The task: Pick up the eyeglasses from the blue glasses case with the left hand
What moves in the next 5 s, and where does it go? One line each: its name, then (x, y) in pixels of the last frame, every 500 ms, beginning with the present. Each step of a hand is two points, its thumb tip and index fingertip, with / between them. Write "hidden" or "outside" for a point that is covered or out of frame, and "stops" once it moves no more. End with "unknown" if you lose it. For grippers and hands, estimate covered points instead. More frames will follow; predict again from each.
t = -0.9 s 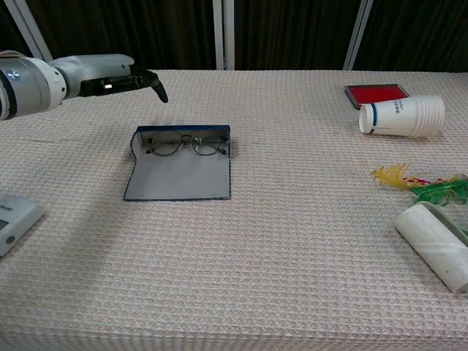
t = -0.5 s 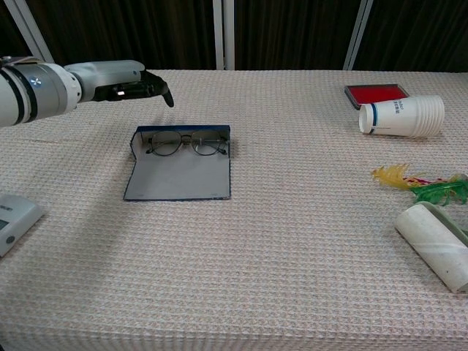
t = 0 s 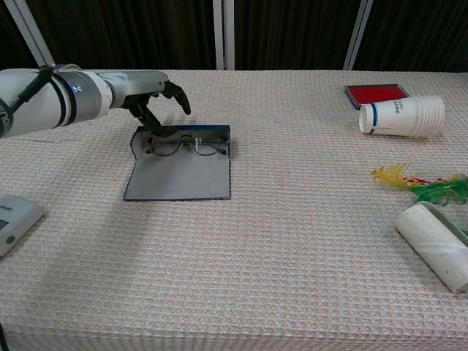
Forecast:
blue glasses case: (180, 163) (180, 164) (180, 164) (180, 159) (180, 137) (175, 128) (175, 133) stops
wire-rimmed eyeglasses: (186, 143) (187, 143) (187, 144) (188, 139) (187, 125) (175, 144) (175, 145) (175, 145) (175, 146) (175, 148) (175, 142)
left robot hand: (175, 131)/(189, 113) (179, 138)/(191, 123) (181, 136)/(191, 128) (182, 128)/(190, 122) (181, 106)/(190, 97) (174, 104)/(181, 95) (173, 127)/(181, 115) (168, 145)/(175, 133) (175, 146)/(180, 137) (175, 145)/(179, 140) (175, 139)/(177, 135)

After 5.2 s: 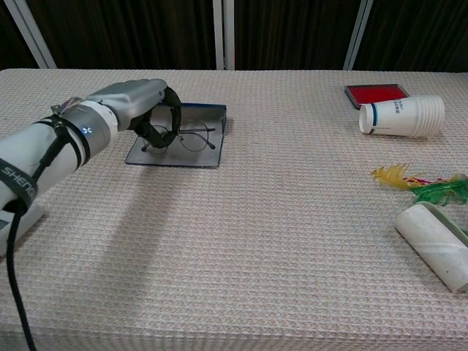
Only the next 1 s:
wire-rimmed eyeglasses: (175, 137) (198, 156) (250, 212)
left robot hand: (174, 135)/(176, 131) (192, 151)/(197, 147) (244, 203)/(256, 196)

